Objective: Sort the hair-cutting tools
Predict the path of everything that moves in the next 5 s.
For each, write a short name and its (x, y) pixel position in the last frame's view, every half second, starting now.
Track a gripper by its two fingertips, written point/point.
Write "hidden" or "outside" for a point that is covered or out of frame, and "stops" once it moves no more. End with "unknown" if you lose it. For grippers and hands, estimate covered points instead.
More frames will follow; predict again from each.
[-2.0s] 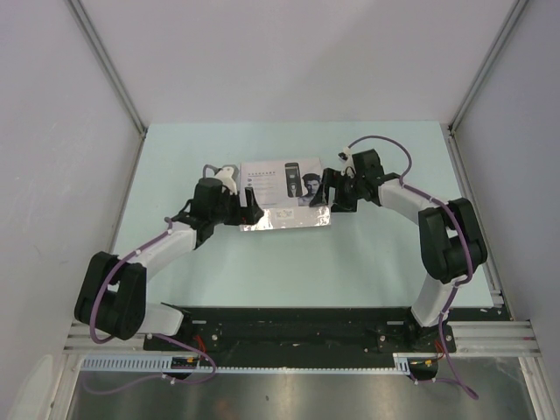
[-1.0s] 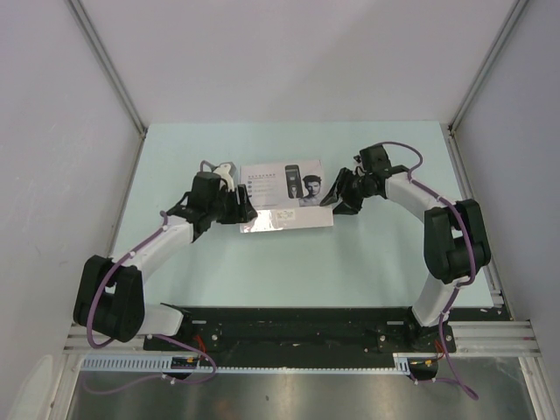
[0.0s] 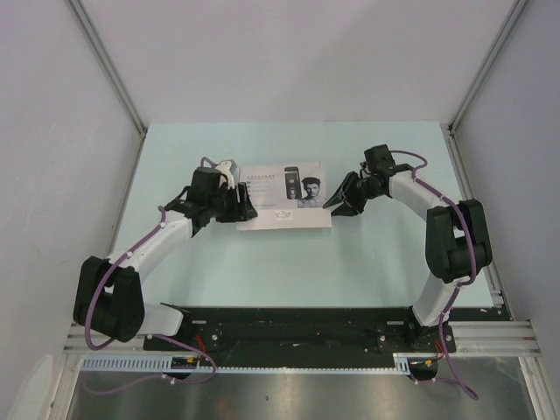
robot's left gripper: (241, 215)/(257, 214) (240, 215)/(257, 214) (237, 217)/(259, 216) (236, 218)/(258, 218) (231, 219)/(255, 219) (228, 219)/(253, 219) stops
robot's right gripper: (324, 207)/(330, 213) (322, 205)/(330, 214) (319, 205)/(329, 216) (319, 207)/(328, 216) (316, 206)/(325, 216) (316, 207)/(325, 217) (314, 207)/(324, 217) (313, 209)/(320, 216) stops

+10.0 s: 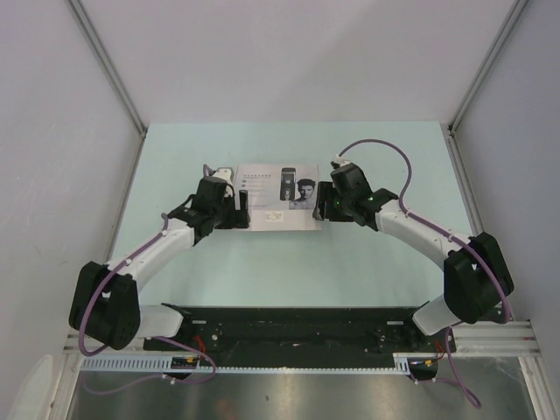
robot's right gripper: (315, 215)/(332, 215) (313, 216)/(329, 216) (311, 217)/(325, 217) (306, 220)/(325, 218) (320, 234)/(338, 232) (321, 245)/(335, 244) (317, 231)/(330, 231) (327, 227)/(338, 228) (324, 231)/(334, 231) (317, 208)/(334, 209) (309, 219)/(330, 220)

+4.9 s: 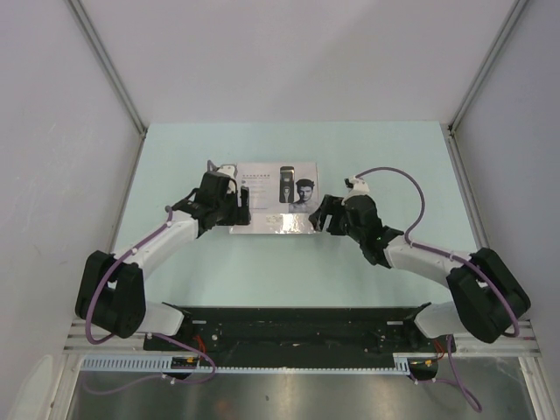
robot's left gripper: (226, 217)/(249, 217) (226, 221)/(251, 221) (229, 224)/(251, 225) (230, 222)/(251, 223) (230, 222)/(252, 223) (230, 222)/(252, 223) (229, 222)/(252, 223) (228, 222)/(248, 223) (226, 226)/(239, 226) (226, 226)/(235, 226) (224, 151)/(243, 150)
robot's right gripper: (310, 217)/(330, 219) (303, 215)/(322, 216) (304, 217)/(318, 219) (308, 212)/(321, 217) (307, 212)/(322, 217) (309, 214)/(324, 217) (308, 217)/(326, 220) (313, 218)/(328, 219) (319, 221)/(329, 222) (318, 214)/(328, 215) (299, 205)/(308, 203)

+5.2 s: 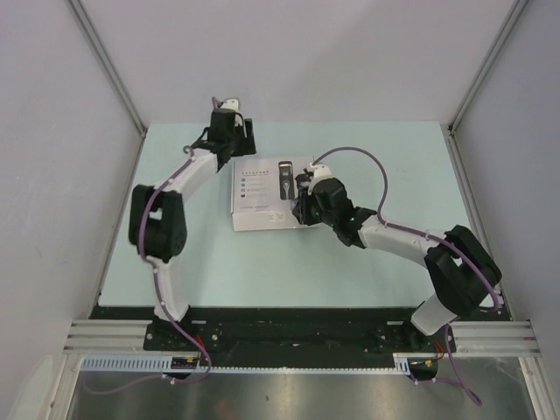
white hair clipper box: (275, 193) (275, 193) (273, 197) (272, 201) (273, 205) (288, 212) (286, 216) (285, 217) (286, 217) stops
robot's left gripper: (234, 147)/(253, 146) (253, 150)/(268, 149) (255, 167)/(264, 167) (253, 177)/(259, 176) (246, 185)/(250, 185) (251, 206)/(264, 206) (240, 220)/(254, 218) (244, 221)/(253, 219) (243, 218)/(251, 216) (251, 184)/(261, 181) (258, 190)/(265, 188)
robot's right gripper: (294, 211)/(299, 210) (287, 225)/(290, 223) (290, 230)/(294, 229) (293, 230)/(296, 230) (301, 219)/(305, 219) (317, 236)/(328, 236) (312, 257)/(318, 256) (298, 263)/(299, 262) (315, 249)/(316, 249) (347, 221)/(347, 221) (331, 200)/(331, 200)

